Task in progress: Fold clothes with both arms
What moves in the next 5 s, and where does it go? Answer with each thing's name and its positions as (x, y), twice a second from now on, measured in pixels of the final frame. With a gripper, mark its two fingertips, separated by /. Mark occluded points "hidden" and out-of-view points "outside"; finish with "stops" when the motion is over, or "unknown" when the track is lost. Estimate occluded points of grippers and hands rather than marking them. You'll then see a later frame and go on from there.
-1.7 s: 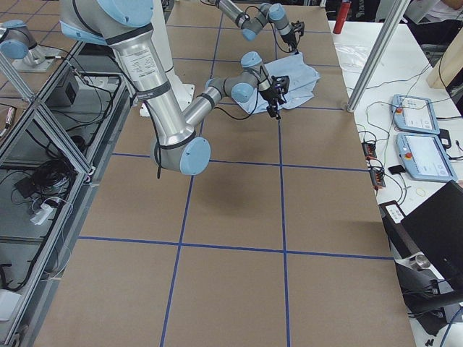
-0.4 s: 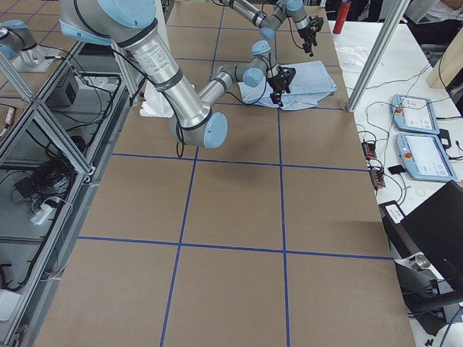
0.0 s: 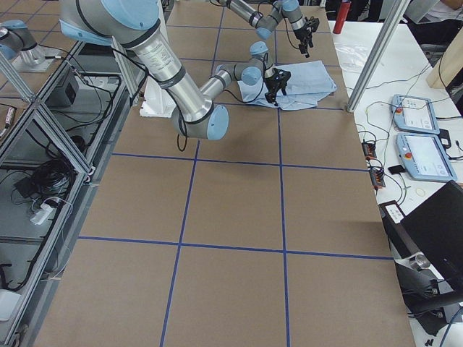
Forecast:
light blue shirt: (290, 85) (290, 85) (290, 85) (290, 85) (289, 87) (283, 95) (279, 101) stops
robot's right gripper: (285, 96)/(277, 106) (286, 99)/(279, 107) (288, 102)/(283, 110) (287, 104)/(284, 109) (284, 103)/(284, 103) (271, 112)/(271, 113) (269, 109)/(266, 114) (267, 91)/(263, 102) (252, 94)/(252, 103) (240, 99)/(243, 106) (235, 102)/(239, 109)

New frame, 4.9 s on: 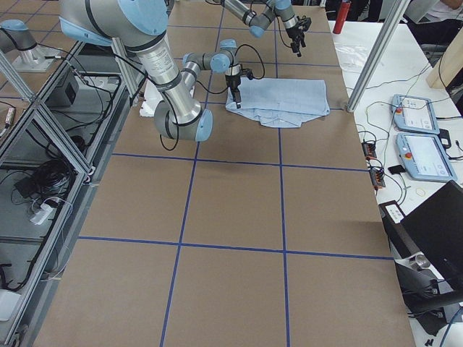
robot's left gripper: (304, 48)/(300, 57) (304, 48)/(300, 57) (303, 49)/(299, 58) (303, 49)/(299, 58) (303, 49)/(299, 57) (281, 55)/(278, 61) (250, 63)/(247, 67) (238, 71)/(236, 76) (236, 75)/(235, 79) (235, 77)/(234, 80) (233, 78)/(232, 82)
robot's right gripper: (235, 102)/(239, 108) (236, 104)/(240, 111) (241, 111)/(245, 117) (236, 122)/(240, 129) (239, 111)/(243, 119) (245, 90)/(244, 103) (247, 88)/(242, 102) stops

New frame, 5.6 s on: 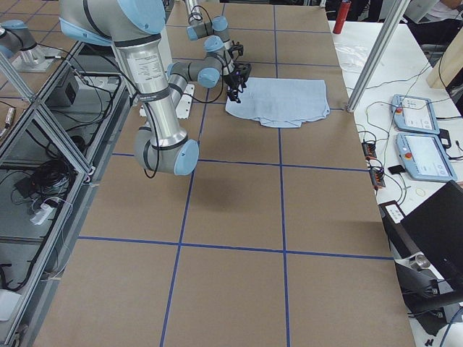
robot's right gripper: (245, 89)/(240, 103) (244, 88)/(239, 102) (244, 89)/(239, 102) (240, 89)/(234, 103) (232, 96)/(223, 105) (231, 98)/(223, 106) (232, 99)/(223, 106) (233, 100)/(224, 107) (233, 101)/(227, 106) (232, 102)/(232, 102) (233, 100)/(233, 100)

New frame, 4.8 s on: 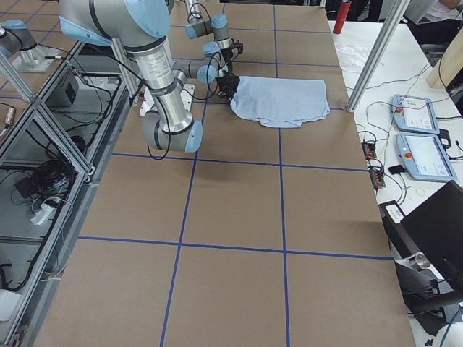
light blue shirt: (280, 101) (263, 101) (246, 101) (244, 101) (248, 103) (251, 103) (254, 103) (257, 102) stops
robot's left gripper: (232, 80)/(232, 80) (227, 74)/(227, 74) (202, 61)/(202, 61) (199, 57)/(199, 57) (217, 62)/(217, 62) (249, 64)/(249, 64) (269, 73)/(269, 73) (275, 76)/(275, 76) (280, 72)/(279, 74) (277, 62)/(274, 70) (266, 43)/(261, 52)
robot's right gripper: (233, 102)/(233, 102) (226, 96)/(226, 96) (207, 83)/(207, 83) (213, 81)/(213, 81) (233, 82)/(233, 83) (255, 88)/(255, 88) (269, 95)/(269, 95) (276, 100)/(276, 100) (284, 94)/(280, 100) (289, 87)/(282, 99) (291, 103)/(288, 115)

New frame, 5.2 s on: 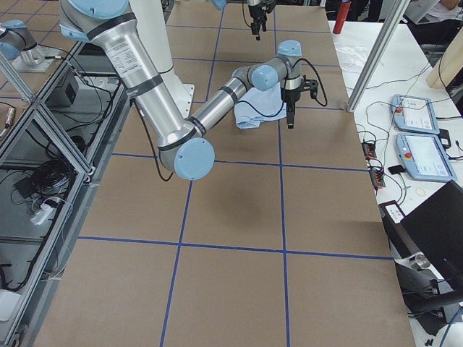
robot's left gripper: (265, 32)/(259, 40) (267, 1)/(261, 9) outside outside stops
robot's right gripper: (291, 115)/(291, 128) (282, 164)/(288, 184) (240, 215)/(242, 239) (230, 220)/(230, 245) stops

